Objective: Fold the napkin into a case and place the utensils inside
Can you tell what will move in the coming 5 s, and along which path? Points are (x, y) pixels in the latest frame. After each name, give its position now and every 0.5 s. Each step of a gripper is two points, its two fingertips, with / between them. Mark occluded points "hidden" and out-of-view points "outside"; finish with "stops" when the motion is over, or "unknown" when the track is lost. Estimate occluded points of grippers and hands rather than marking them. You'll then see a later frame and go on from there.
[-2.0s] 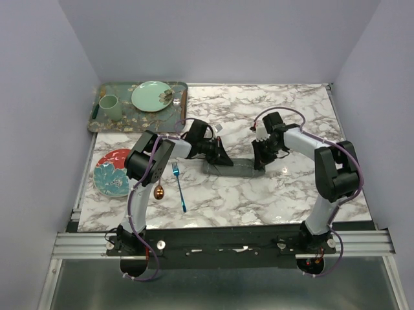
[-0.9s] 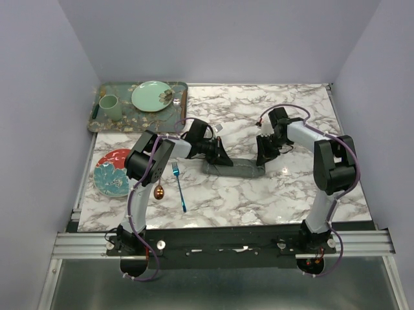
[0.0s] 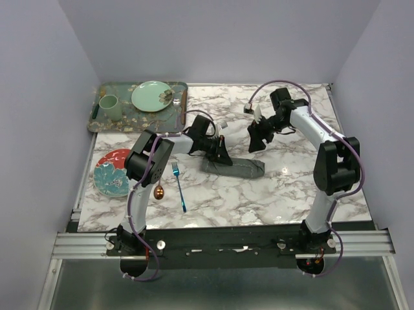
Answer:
grey folded napkin: (233, 167) (233, 167) (233, 167) (233, 167) (233, 167) (233, 167) (235, 155) (238, 142) (236, 144) (232, 155) (230, 159)
robot's left gripper: (231, 163)/(231, 163) (223, 143)/(224, 143) (211, 145)/(212, 145) (210, 146)/(212, 146) (208, 146)/(209, 146) (207, 145)/(208, 145) (202, 143)/(204, 143) (197, 139)/(198, 139) (192, 146)/(193, 146) (187, 148)/(188, 148) (191, 142)/(193, 143)
robot's right gripper: (249, 151)/(254, 142) (246, 147)/(249, 140) (240, 158)/(242, 152) (240, 162)/(242, 157) (241, 163)/(243, 159) (243, 163)/(243, 163) (244, 156)/(244, 156) (249, 140)/(249, 140) (247, 143)/(247, 143) (241, 159)/(241, 159) (239, 167)/(244, 150)

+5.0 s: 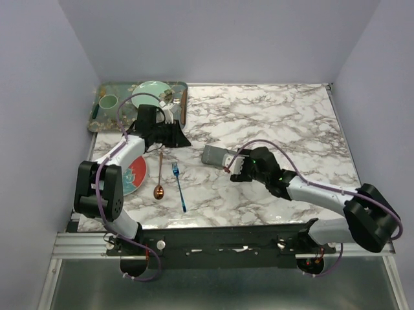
grey folded napkin: (230, 159) (233, 160) (232, 163) (230, 165) (229, 166) (227, 170) stops
blue fork: (179, 186) (179, 186) (179, 186) (179, 186) (179, 186) (179, 186) (179, 186) (179, 186) (179, 186) (177, 186) (201, 158)
robot's left gripper: (189, 144)/(191, 144) (213, 153)/(214, 153) (211, 162)/(212, 162) (198, 142)/(202, 144) (195, 153)/(199, 156) (207, 150)/(210, 152) (195, 142)/(199, 144) (168, 172)/(172, 172) (172, 176)/(178, 176) (177, 179)/(177, 178) (199, 139)/(199, 139)
robot's right gripper: (239, 168)/(243, 152) (257, 156)/(261, 150) (256, 173)/(259, 168) (252, 163)/(258, 154) (248, 169)/(255, 161) (234, 192)/(239, 185) (232, 186)/(239, 176) (245, 164)/(256, 153) (246, 166)/(258, 156) (247, 166)/(259, 155) (242, 143)/(254, 138)

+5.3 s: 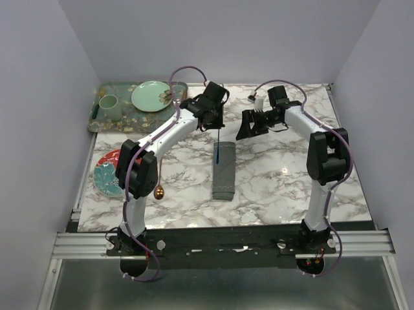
blue fork: (219, 136) (222, 141) (219, 150) (217, 155) (217, 156) (216, 159) (214, 162) (216, 167) (217, 171) (218, 173) (218, 174)
robot's left gripper: (218, 126)/(218, 126) (222, 130)/(222, 130) (219, 147)/(219, 147) (218, 150)/(218, 150) (218, 152)/(218, 152) (217, 156)/(217, 156) (215, 161)/(215, 161) (216, 165)/(216, 165) (217, 168)/(217, 168) (201, 152)/(215, 152) (151, 151)/(164, 153)
robot's right gripper: (237, 138)/(248, 137) (234, 141)/(243, 141) (233, 145)/(242, 147) (232, 146)/(240, 147) (229, 149)/(233, 150) (230, 153)/(230, 153) (230, 153)/(230, 153) (231, 153)/(231, 153) (232, 153)/(232, 153) (231, 151)/(237, 153) (231, 137)/(242, 134)

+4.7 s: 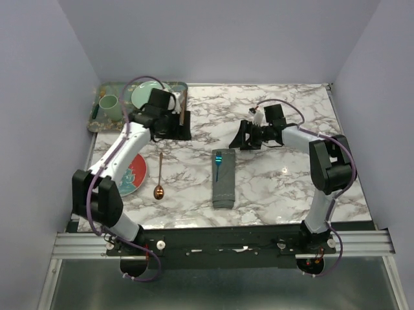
copper spoon: (159, 180) (159, 180) (158, 180) (172, 171) (213, 160) (220, 163) (221, 163) (221, 163) (222, 163) (221, 157) (232, 128)
robot's left gripper: (173, 137)/(191, 139) (152, 160)/(162, 160) (157, 174)/(163, 173) (172, 168)/(172, 168) (216, 152)/(216, 152) (225, 158)/(225, 158) (226, 159)/(226, 159) (227, 156)/(227, 156) (227, 156)/(227, 156) (220, 156)/(223, 146) (185, 146)/(192, 143)
robot's right gripper: (230, 147)/(240, 149) (234, 136)/(244, 130) (238, 139)/(248, 130) (242, 133)/(250, 119) (227, 158)/(227, 138) (222, 175)/(222, 170) (219, 171)/(219, 167) (220, 171)/(220, 166) (218, 169)/(218, 167) (217, 162)/(217, 162) (228, 110)/(228, 110)

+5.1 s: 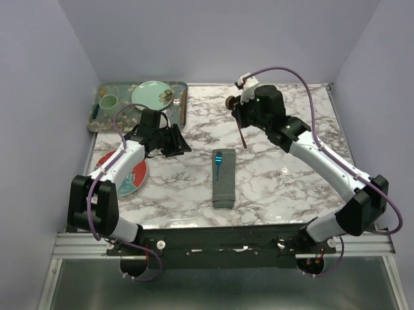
copper spoon: (236, 119) (229, 138) (227, 142) (227, 143) (228, 144) (228, 146) (227, 150) (228, 155) (229, 159) (229, 165) (228, 170)
robot's left gripper: (184, 152)/(191, 149) (188, 157)/(195, 154) (183, 155)/(189, 152) (181, 156)/(188, 153) (180, 161)/(186, 158) (180, 161)/(186, 158) (180, 164)/(186, 161) stops
robot's right gripper: (232, 114)/(232, 114) (229, 131)/(229, 131) (227, 136)/(227, 136) (228, 137)/(228, 137) (228, 138)/(228, 138) (228, 140)/(228, 140) (227, 146)/(227, 146) (229, 151)/(229, 151) (229, 155)/(229, 155) (229, 161)/(229, 161) (228, 166)/(228, 166)

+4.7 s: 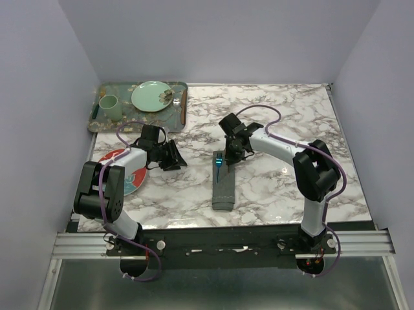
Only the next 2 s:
robot's left gripper: (180, 167)/(186, 164) (180, 167)/(186, 164) (180, 167)/(186, 164) (178, 155)/(188, 152) (166, 96)/(185, 100)
robot's right gripper: (229, 163)/(229, 163) (228, 167)/(228, 167) (225, 167)/(232, 168) (220, 151)/(236, 152) (252, 107)/(274, 105)

